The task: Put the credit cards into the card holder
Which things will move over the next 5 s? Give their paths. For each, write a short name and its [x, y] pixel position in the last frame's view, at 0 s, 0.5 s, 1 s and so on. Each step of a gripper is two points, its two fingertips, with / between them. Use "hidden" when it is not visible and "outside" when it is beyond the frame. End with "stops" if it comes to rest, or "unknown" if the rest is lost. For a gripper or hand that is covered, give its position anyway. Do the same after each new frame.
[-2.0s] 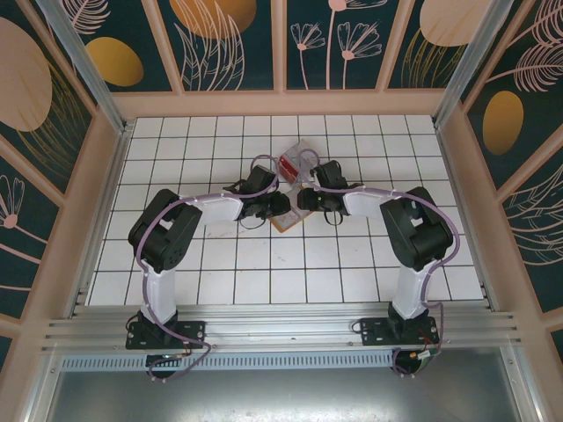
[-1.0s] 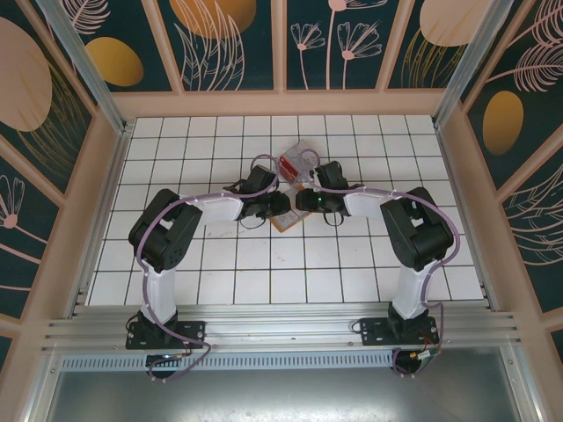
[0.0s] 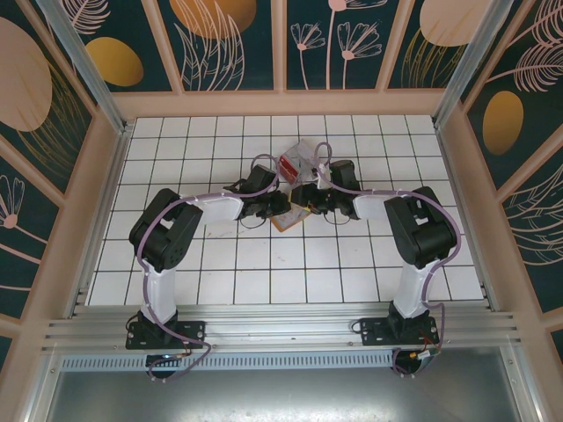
robot's left gripper: [282, 208]/[288, 206] [282, 206]/[287, 204] [278, 208]/[278, 208] [253, 207]/[253, 207] [258, 182]/[266, 179] [275, 167]/[283, 164] [278, 171]/[286, 167] stops
robot's right gripper: [288, 198]/[296, 203] [286, 199]/[293, 203] [279, 203]/[286, 207] [276, 204]/[284, 208] [307, 151]/[319, 152] [311, 144]/[325, 144] [305, 150]/[321, 148] [307, 153]/[322, 151] [310, 146]/[326, 144] [312, 145]/[321, 144] [313, 144]/[314, 144]

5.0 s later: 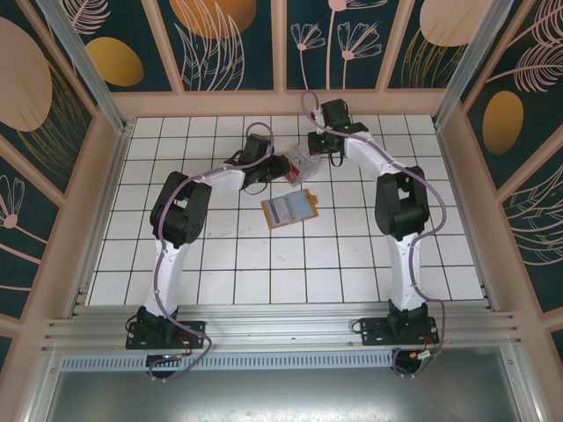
pale pink patterned card: [303, 158] [305, 157] [306, 168] [300, 199] [298, 204] [295, 203] [286, 206] [279, 209] [280, 212] stops
robot's left gripper: [278, 170]/[286, 167] [277, 171]/[284, 168] [263, 166]/[272, 162] [241, 219]/[251, 215] [250, 220]/[259, 217] [256, 219]/[265, 215] [257, 218]/[265, 215] [258, 217]/[267, 214] stops
robot's right gripper: [313, 145]/[314, 144] [317, 138]/[317, 138] [310, 163]/[310, 163] [305, 194]/[305, 194] [302, 202]/[302, 202] [300, 198]/[300, 198] [292, 201]/[292, 201] [286, 204]/[286, 204] [287, 207]/[287, 207] [282, 211]/[282, 211] [282, 210]/[282, 210]

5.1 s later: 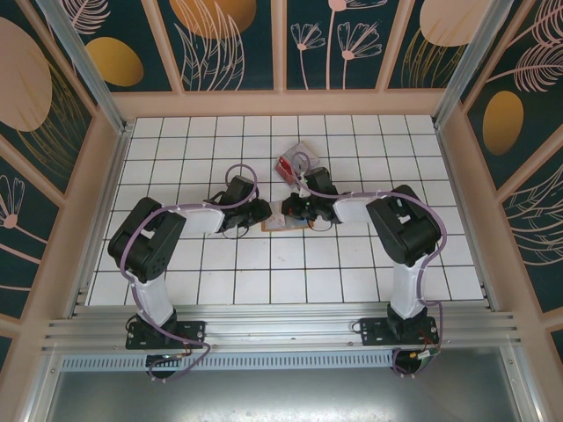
robot's left gripper: [262, 216]/[269, 212] [262, 215]/[269, 212] [264, 215]/[271, 212] [265, 214]/[272, 211] [265, 214]/[272, 211] [265, 214]/[272, 211] [265, 214]/[272, 211] [252, 217]/[259, 213] [232, 210]/[240, 205] [235, 208]/[242, 204] [262, 191]/[269, 188]
robot's right gripper: [282, 210]/[282, 210] [277, 211]/[283, 212] [310, 197]/[321, 198] [307, 213]/[321, 210] [318, 208]/[324, 207] [314, 201]/[314, 201] [281, 198]/[281, 198] [269, 199]/[269, 199] [254, 213]/[256, 214] [252, 205]/[263, 205] [296, 195]/[307, 198]

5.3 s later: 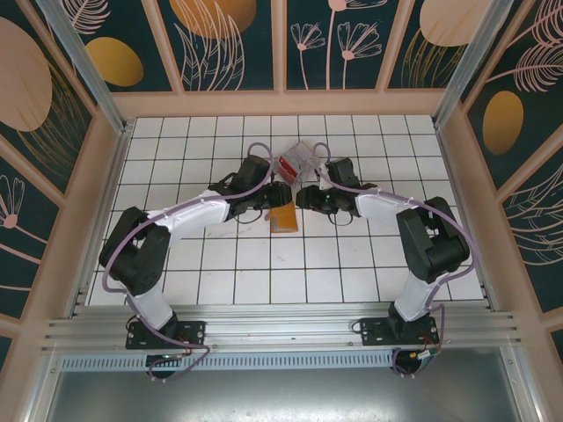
orange card holder: [282, 216] [282, 216] [281, 216] [294, 210] [334, 199] [321, 210] [311, 214] stops
robot's left gripper: [282, 196]/[289, 194] [268, 215]/[272, 215] [270, 215]/[270, 215] [257, 220]/[266, 218] [252, 216]/[261, 213] [249, 217]/[257, 215] [259, 217]/[267, 215] [285, 195]/[291, 193] [300, 197]/[306, 195] [303, 200]/[309, 199] [305, 202]/[312, 201]
robot's right gripper: [297, 202]/[308, 204] [293, 210]/[303, 213] [279, 212]/[287, 215] [288, 212]/[290, 213] [342, 190]/[346, 191] [312, 209]/[321, 206] [304, 192]/[317, 190] [329, 196]/[337, 197] [328, 202]/[333, 203] [328, 203]/[329, 203] [319, 206]/[319, 206]

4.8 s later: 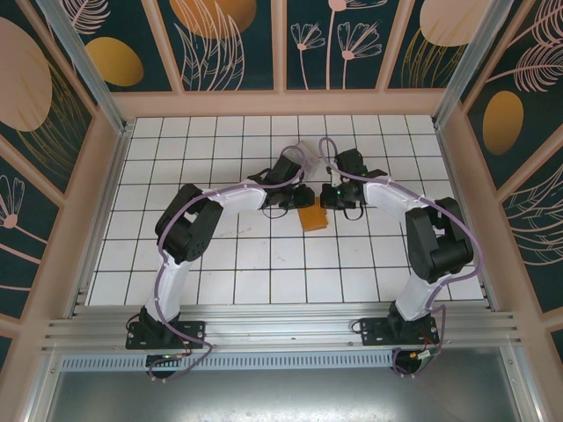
robot's left gripper: [305, 202]/[312, 201] [305, 203]/[310, 202] [305, 202]/[309, 202] [305, 203]/[309, 202] [305, 202]/[309, 202] [305, 202]/[308, 202] [303, 202]/[307, 201] [304, 202]/[307, 201] [297, 194]/[306, 193] [237, 166]/[251, 161] [150, 200]/[175, 178]
robot's right gripper: [323, 203]/[323, 203] [317, 208]/[317, 208] [315, 209]/[315, 209] [315, 209]/[315, 209] [315, 208]/[315, 208] [314, 211]/[314, 211] [312, 210]/[312, 210] [313, 210]/[313, 210] [316, 202]/[323, 204] [351, 163]/[367, 165] [389, 169]/[419, 180]

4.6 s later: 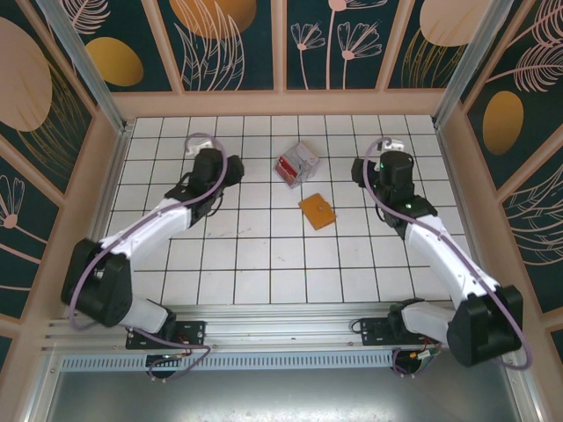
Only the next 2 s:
robot's left gripper: [219, 169]/[236, 162] [142, 210]/[166, 187] [140, 208]/[171, 194] [140, 205]/[171, 194] [143, 191]/[174, 182]
robot's right gripper: [360, 162]/[377, 164] [395, 178]/[424, 191] [401, 195]/[427, 209] [396, 194]/[426, 206] [390, 183]/[420, 191]

